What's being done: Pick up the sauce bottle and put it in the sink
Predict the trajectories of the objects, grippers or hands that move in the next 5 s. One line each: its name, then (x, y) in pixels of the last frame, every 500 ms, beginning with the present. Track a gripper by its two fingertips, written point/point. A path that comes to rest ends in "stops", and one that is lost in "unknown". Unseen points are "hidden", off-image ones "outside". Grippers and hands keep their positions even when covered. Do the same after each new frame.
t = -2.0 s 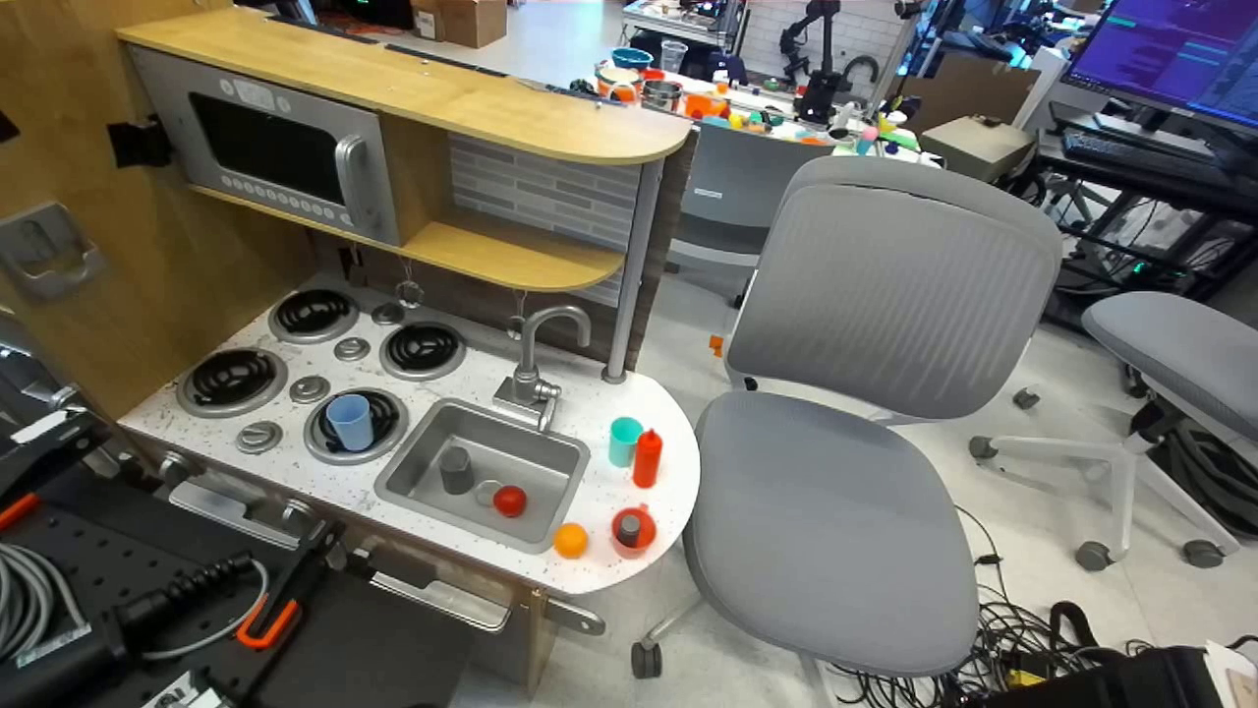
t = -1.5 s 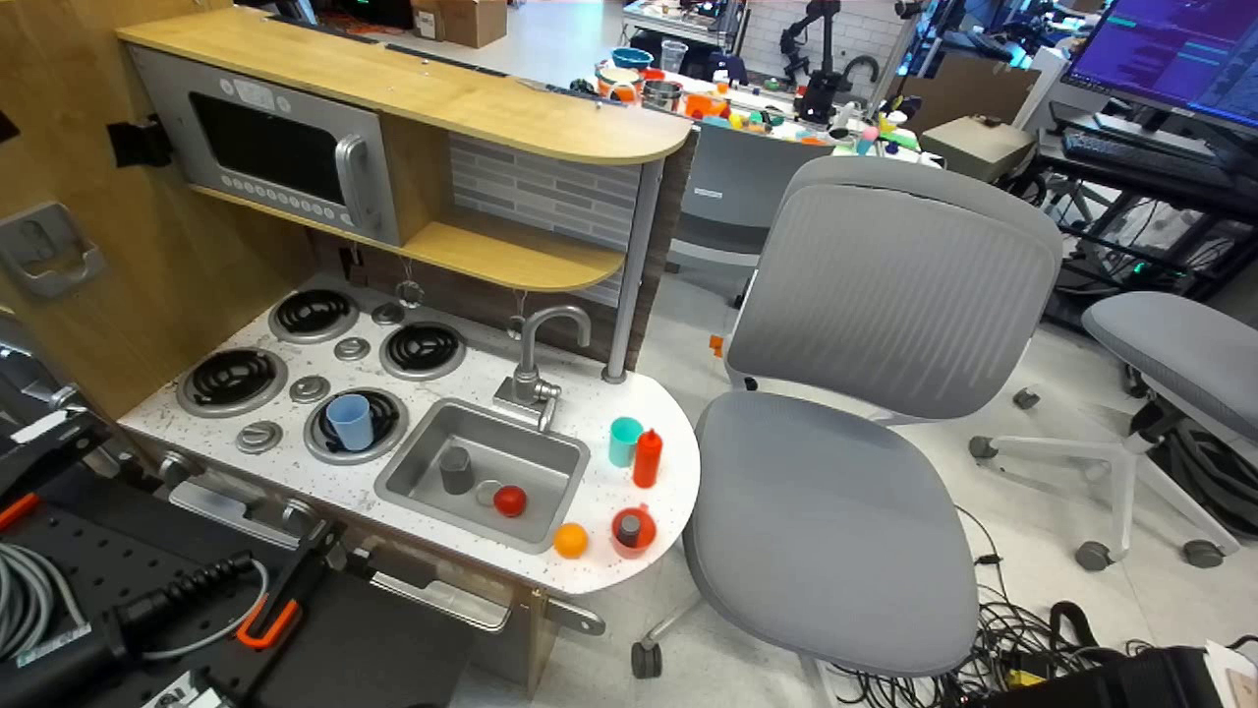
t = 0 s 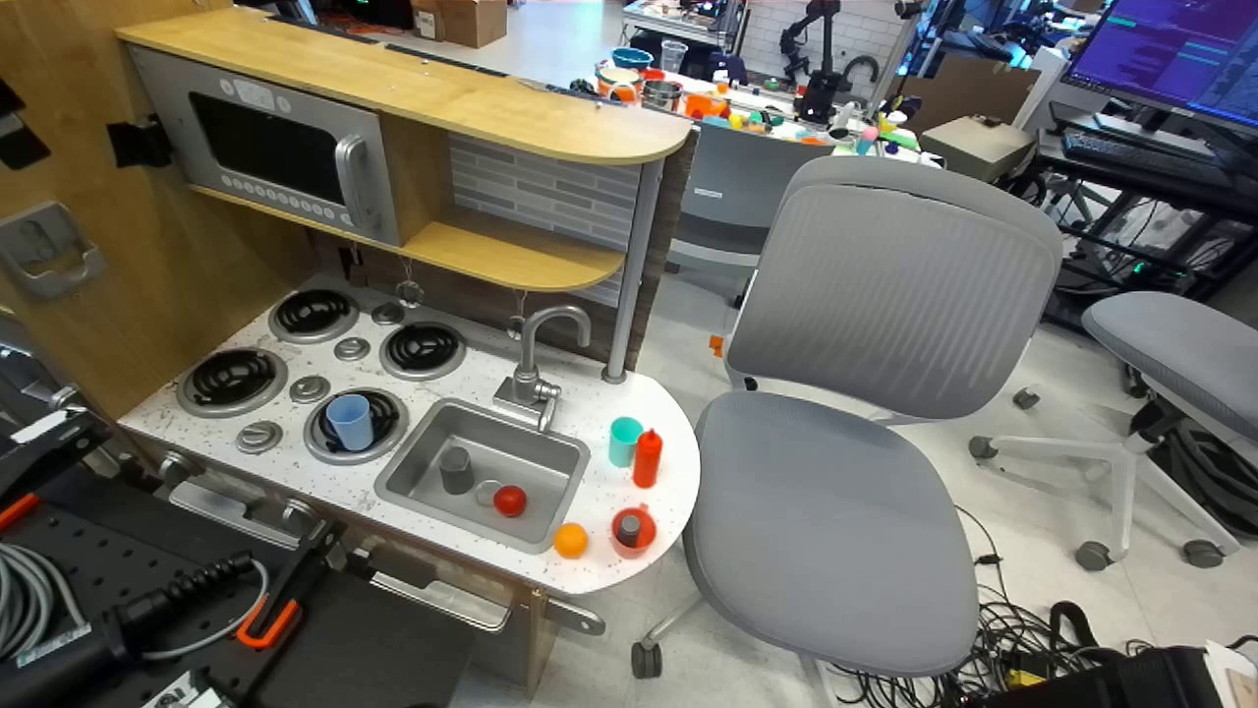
gripper: (31, 155)/outside (165, 217)/(67, 163) (361, 290)/(260, 263) (430, 343)/(327, 306) (524, 342)/(429, 306) (629, 344)/(534, 305) (671, 369)/(603, 311) (653, 395)/(622, 328) (632, 417)/(636, 351) (634, 444)/(658, 386) (639, 454)/(668, 402)

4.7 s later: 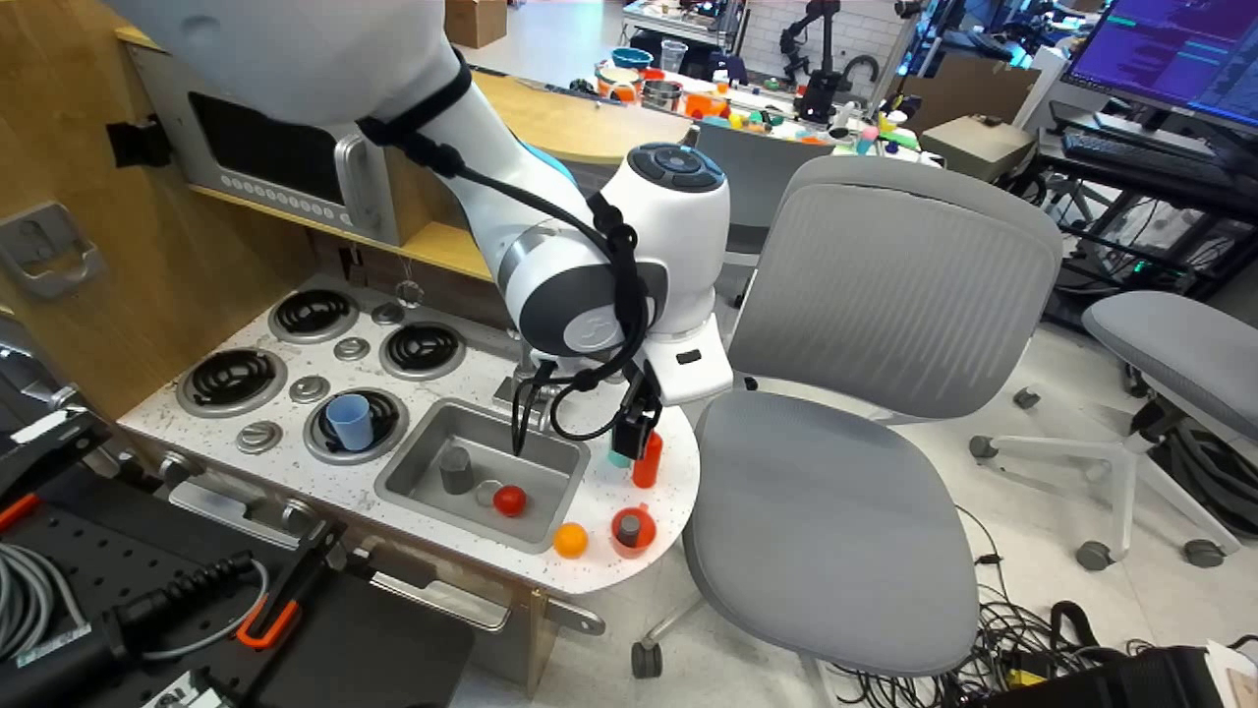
red sauce bottle: (647, 458) (647, 458) (647, 458) (649, 448) (652, 432) (640, 422) (565, 439) (503, 454) (496, 463) (503, 467) (505, 452)
gripper: (638, 453)/(665, 398) (638, 457)/(667, 407) (633, 462)/(661, 414) (639, 459)/(657, 426) (658, 449)/(669, 430) (635, 413)/(642, 391) (538, 419)/(540, 395) (506, 458)/(506, 435) (497, 465)/(496, 444) (505, 467)/(503, 447) (506, 452)/(503, 432)

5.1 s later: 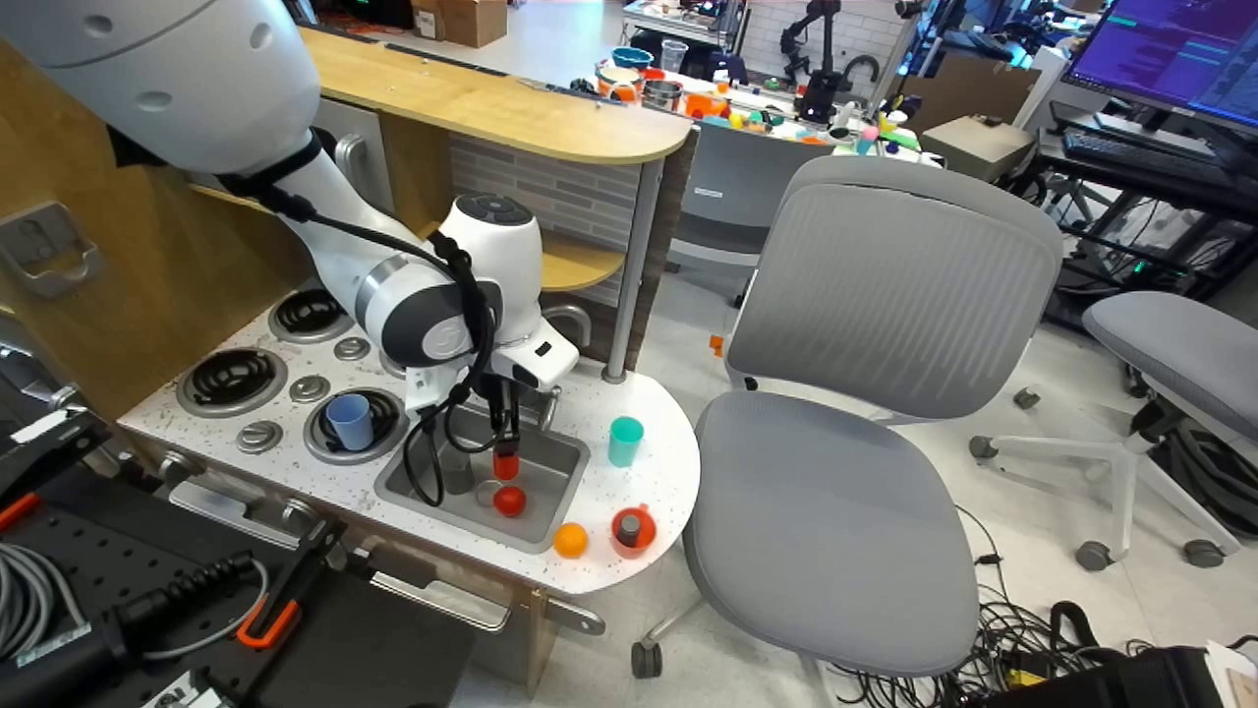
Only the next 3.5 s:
gripper: (507, 453)/(504, 433) (511, 451)/(506, 431) (491, 452)/(486, 434) (491, 451)/(485, 433) (488, 464)/(474, 425) (477, 446)/(456, 403) (438, 448)/(405, 402) (401, 458)/(339, 417)

